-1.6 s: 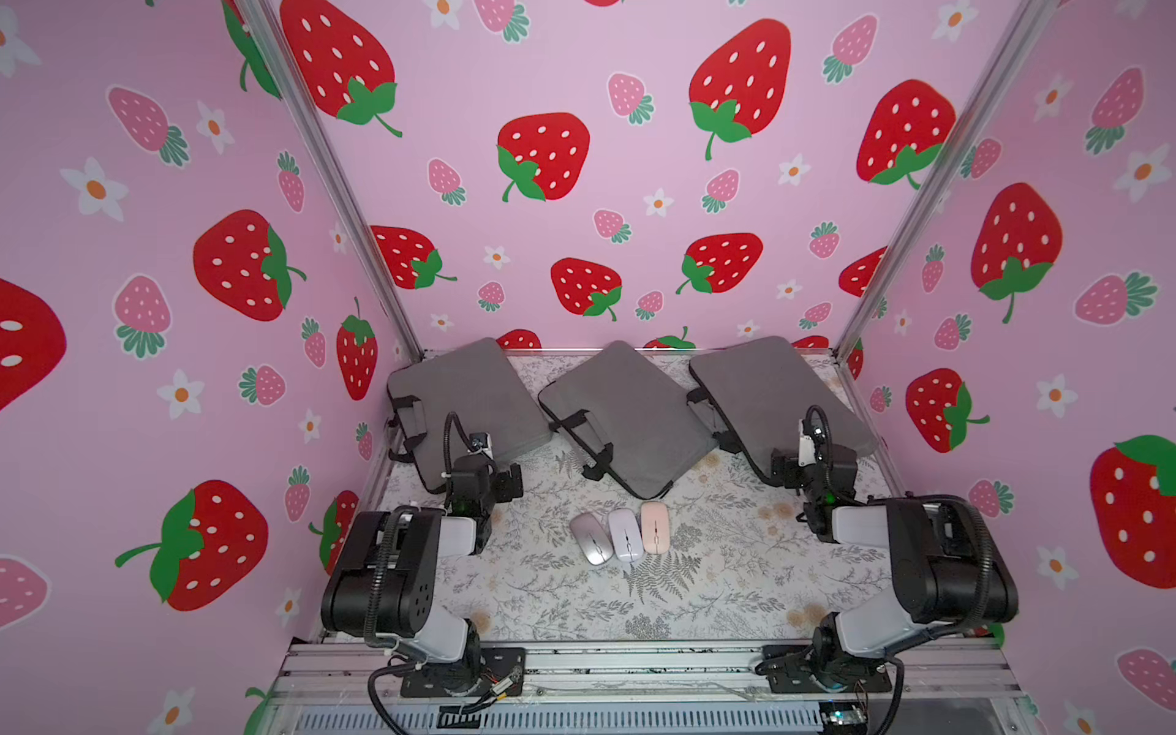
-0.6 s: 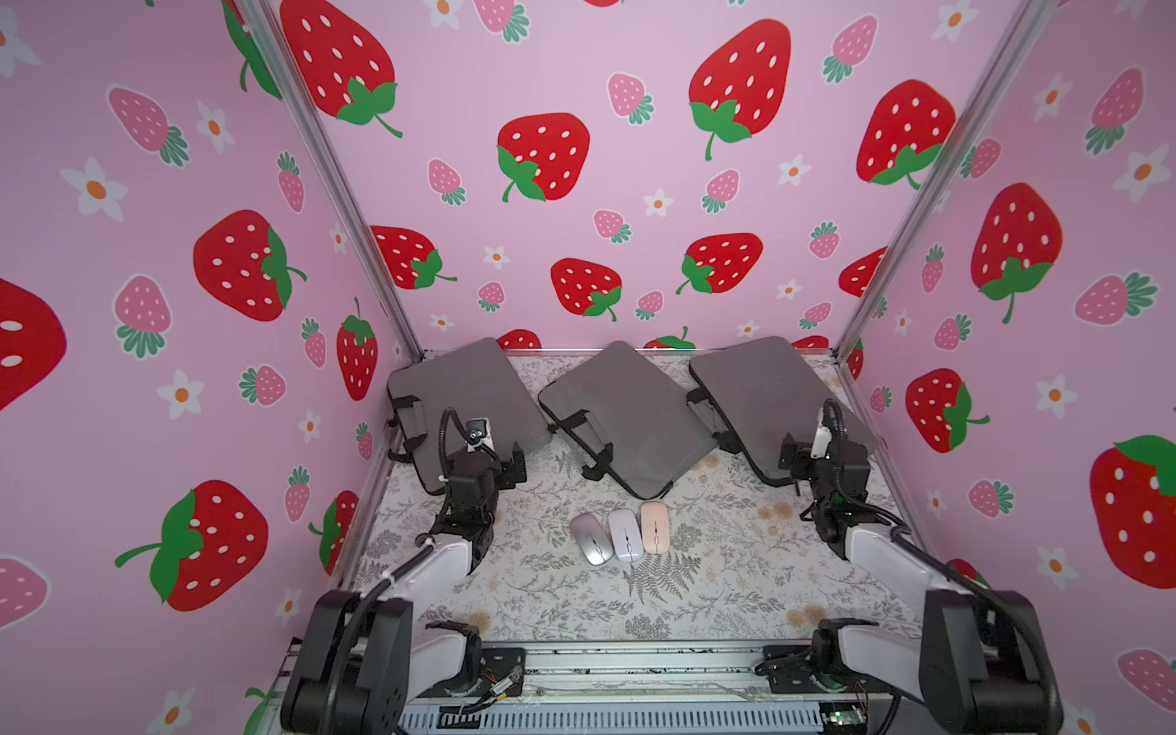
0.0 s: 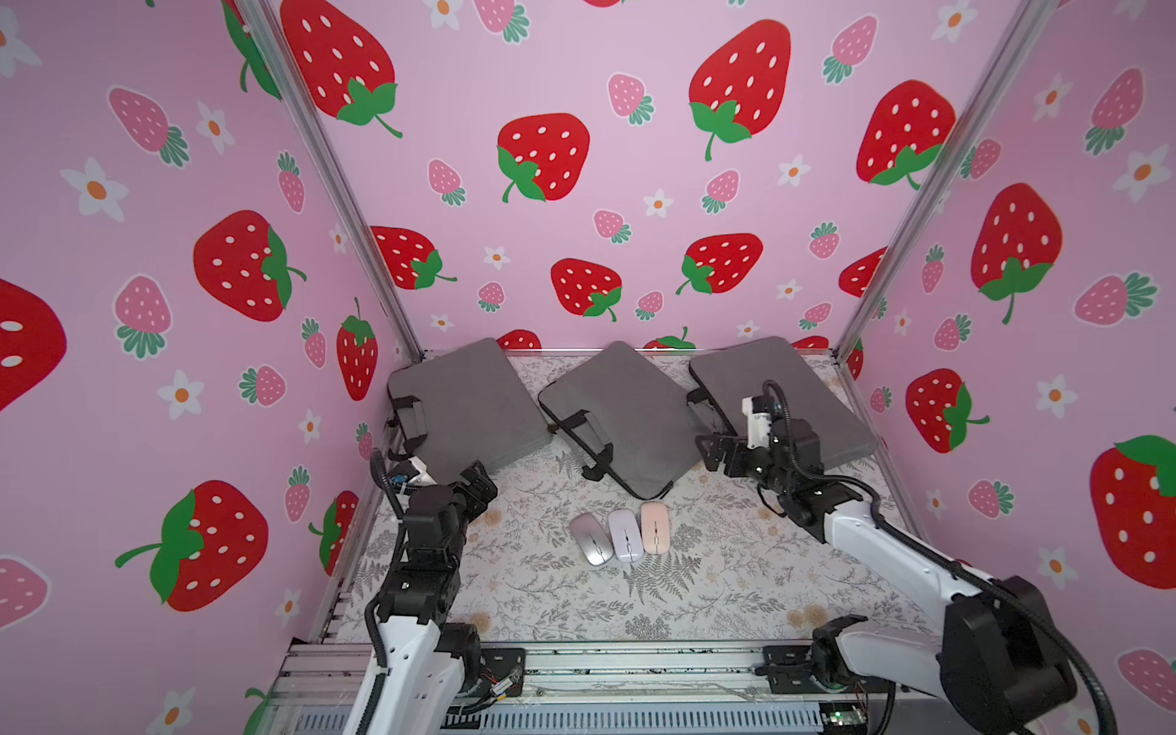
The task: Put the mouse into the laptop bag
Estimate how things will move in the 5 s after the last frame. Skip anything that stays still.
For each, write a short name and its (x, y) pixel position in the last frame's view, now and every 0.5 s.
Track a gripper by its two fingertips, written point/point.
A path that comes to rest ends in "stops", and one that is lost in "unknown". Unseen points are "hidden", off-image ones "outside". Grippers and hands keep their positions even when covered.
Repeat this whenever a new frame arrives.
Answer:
grey laptop bag: (627, 417) (627, 417) (627, 417) (629, 415) (632, 413) (632, 413) (632, 414) (630, 419) (632, 430) (647, 437) (646, 440)
robot's left gripper: (444, 492)/(479, 463) (542, 498)/(566, 478) (598, 468)/(618, 451) (617, 453)/(619, 450) (616, 450)/(618, 447) (616, 450)/(619, 448) (617, 448)/(620, 445) (618, 459)/(620, 457) (609, 468)/(628, 449) (546, 461)/(561, 436) (572, 449)/(573, 447)
robot's right gripper: (698, 438)/(734, 440) (665, 475)/(696, 474) (684, 492)/(716, 491) (678, 502)/(708, 498) (666, 495)/(697, 489) (661, 489)/(683, 484) (673, 489)/(674, 488) (649, 507)/(650, 506) (681, 508)/(682, 508) (730, 502)/(731, 502) (732, 506)/(733, 507)

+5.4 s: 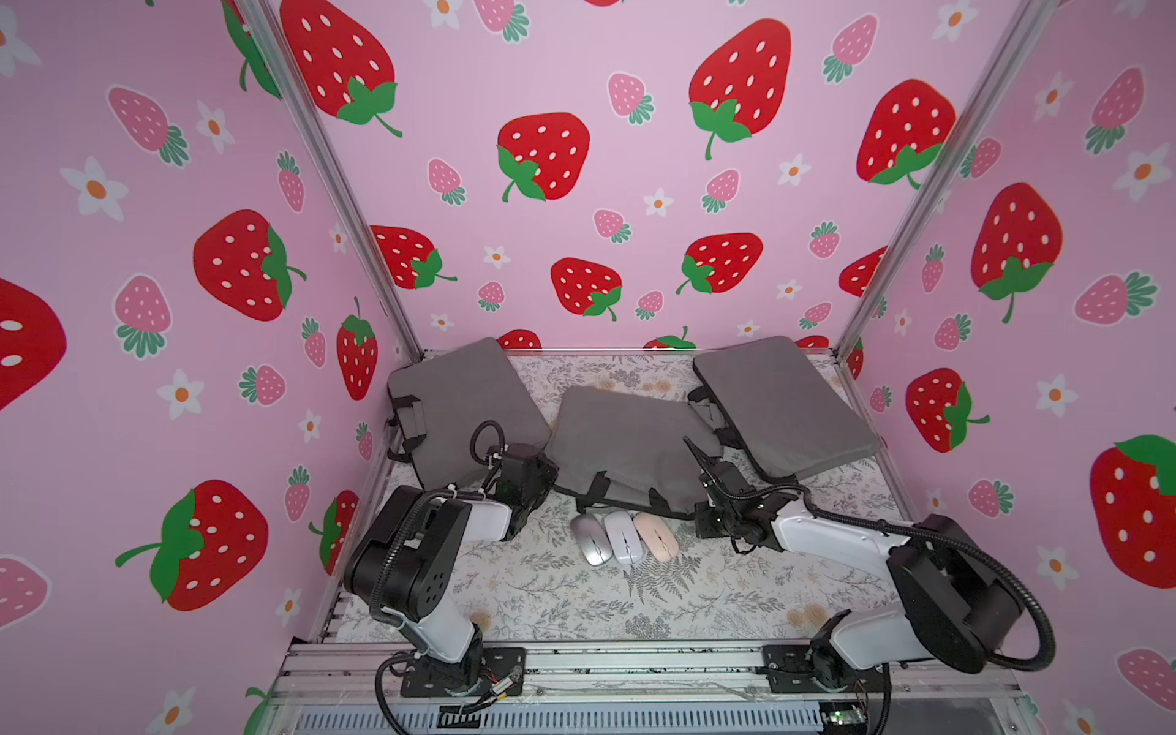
grey laptop bag: (634, 448) (608, 435) (629, 435) (645, 437) (661, 455) (672, 458) (662, 448) (646, 434) (646, 430) (641, 431) (607, 422)
pink mouse: (656, 537) (656, 537) (656, 537) (656, 537) (662, 554) stops
robot's left gripper: (552, 467)/(553, 464) (543, 482)/(544, 480) (570, 476)/(571, 473) (584, 483)/(586, 481) (551, 478)/(571, 446) (582, 462)/(594, 445) (553, 475)/(554, 473) (596, 490)/(613, 470) (617, 464)/(618, 462) (605, 475)/(606, 472) (580, 498)/(596, 476)
robot's right gripper: (700, 519)/(702, 518) (707, 454)/(709, 454) (712, 485)/(713, 485) (665, 497)/(666, 497) (703, 506)/(704, 506) (720, 510)/(721, 510) (682, 474)/(683, 473) (696, 444)/(697, 444) (695, 486)/(697, 485) (669, 525)/(670, 524) (680, 489)/(681, 489)

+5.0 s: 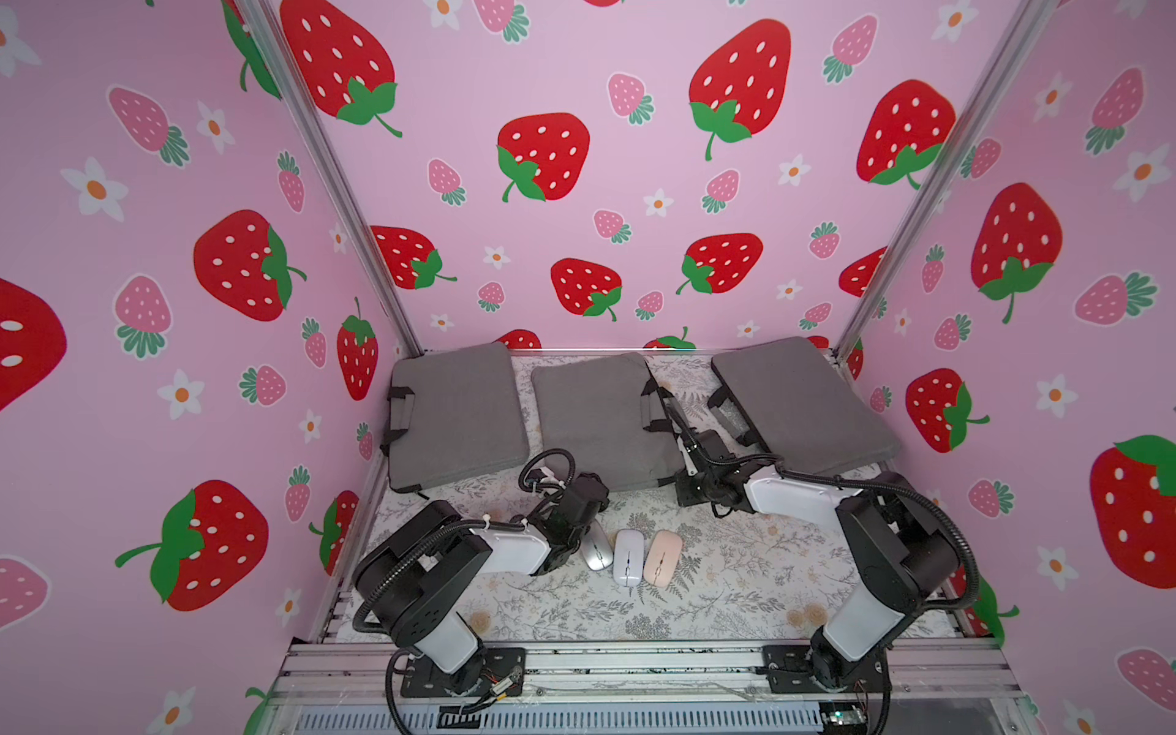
grey laptop bag: (605, 421) (627, 413) (632, 415) (624, 420) stops
robot's left gripper: (580, 498)/(596, 476) (583, 483)/(597, 464) (593, 477)/(594, 475) (561, 486)/(579, 464) (530, 479)/(563, 452) (531, 513)/(558, 491) (542, 529)/(568, 498) (547, 536)/(567, 504) (558, 542)/(581, 513) (532, 533)/(563, 506) (546, 502)/(581, 492)
robot's right gripper: (682, 487)/(683, 486) (693, 487)/(694, 486) (676, 492)/(677, 492) (630, 506)/(642, 500) (653, 521)/(696, 508) (660, 555)/(704, 548) (637, 551)/(682, 544) (665, 552)/(706, 548) (653, 554)/(690, 550) (656, 563)/(694, 557) (658, 568)/(685, 561)

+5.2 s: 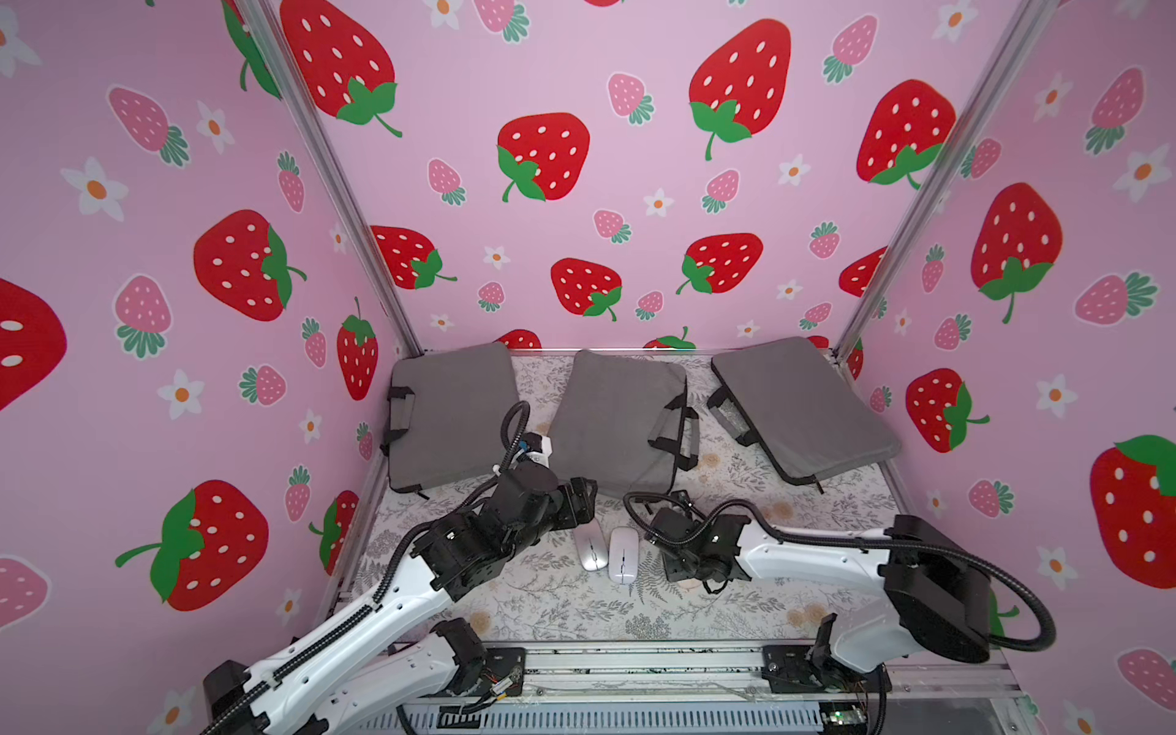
grey laptop bag: (617, 423) (617, 423) (617, 423) (617, 423) (629, 440) (641, 458) (641, 458) (641, 461) (643, 465) (637, 450) (624, 441)
robot's left gripper: (558, 492)/(596, 485) (615, 434)/(655, 432) (639, 426)/(671, 433) (657, 432)/(658, 433) (679, 380)/(681, 381) (686, 392)/(688, 393) (689, 397)/(690, 398) (685, 393)/(690, 394) (639, 415)/(660, 414) (573, 511)/(601, 501) (556, 520)/(584, 506)
robot's right gripper: (669, 558)/(697, 553) (727, 509)/(755, 514) (732, 522)/(761, 525) (736, 527)/(763, 532) (719, 486)/(744, 495) (705, 422)/(725, 434) (694, 417)/(720, 433) (720, 427)/(748, 444) (713, 476)/(743, 491) (681, 457)/(695, 462) (686, 435)/(712, 441)

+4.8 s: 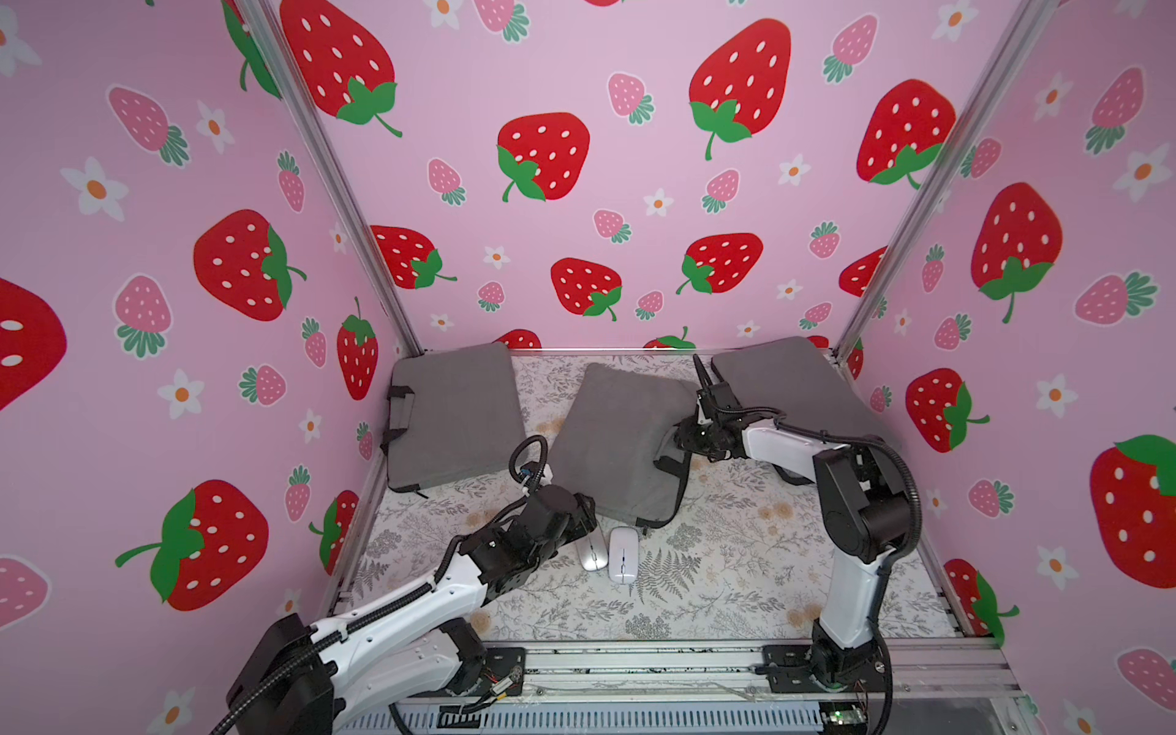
grey laptop bag: (625, 441) (622, 440) (621, 439) (621, 439) (627, 432) (627, 432) (625, 435) (624, 436) (623, 437) (619, 434) (653, 429)
robot's left gripper: (566, 514)/(593, 501) (547, 523)/(574, 506) (539, 529)/(562, 511) (539, 532)/(561, 514) (539, 533)/(562, 515) (541, 530)/(563, 514) (540, 530)/(560, 513) (578, 519)/(596, 505) (597, 515)/(617, 494) (590, 493)/(591, 491) (604, 482)/(605, 480)
robot's right gripper: (675, 437)/(694, 443) (673, 490)/(703, 488) (655, 544)/(678, 537) (639, 534)/(656, 530) (661, 518)/(678, 515) (667, 516)/(670, 516) (664, 522)/(666, 522) (646, 527)/(648, 526) (631, 522)/(632, 521) (642, 522)/(644, 521) (643, 531)/(645, 530)

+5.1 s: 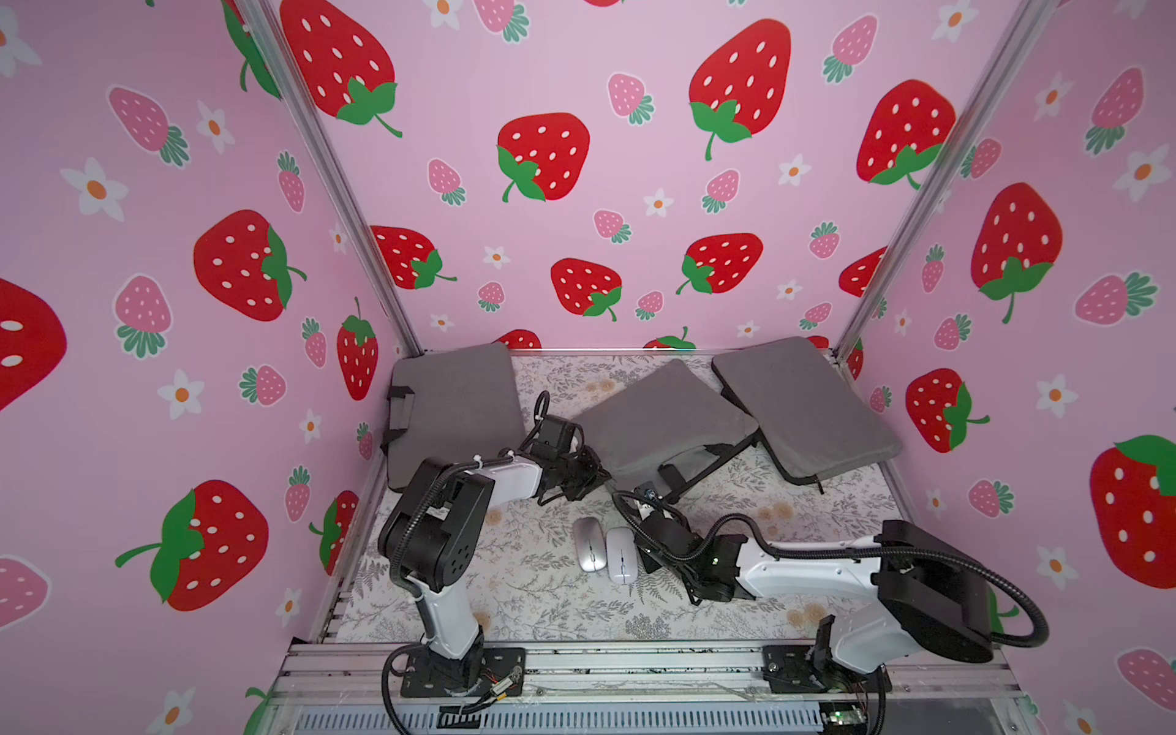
grey laptop bag: (661, 428) (657, 428) (656, 428) (647, 430) (625, 439) (643, 437) (651, 434) (640, 437) stops
robot's left gripper: (606, 477)/(608, 475) (590, 496)/(605, 475) (609, 506)/(618, 494) (603, 492)/(605, 489) (568, 487)/(570, 485) (560, 471)/(561, 469) (566, 425)/(586, 393) (622, 512)/(649, 487) (649, 509)/(650, 507) (651, 506)/(652, 505) (630, 512)/(643, 498)
robot's right gripper: (641, 529)/(642, 528) (631, 519)/(632, 518) (629, 522)/(631, 521) (646, 511)/(648, 511) (710, 482)/(712, 483) (739, 495)/(741, 496) (726, 515)/(728, 515) (681, 526)/(683, 526) (662, 536)/(664, 536) (682, 536)/(684, 535) (684, 528)/(698, 527)

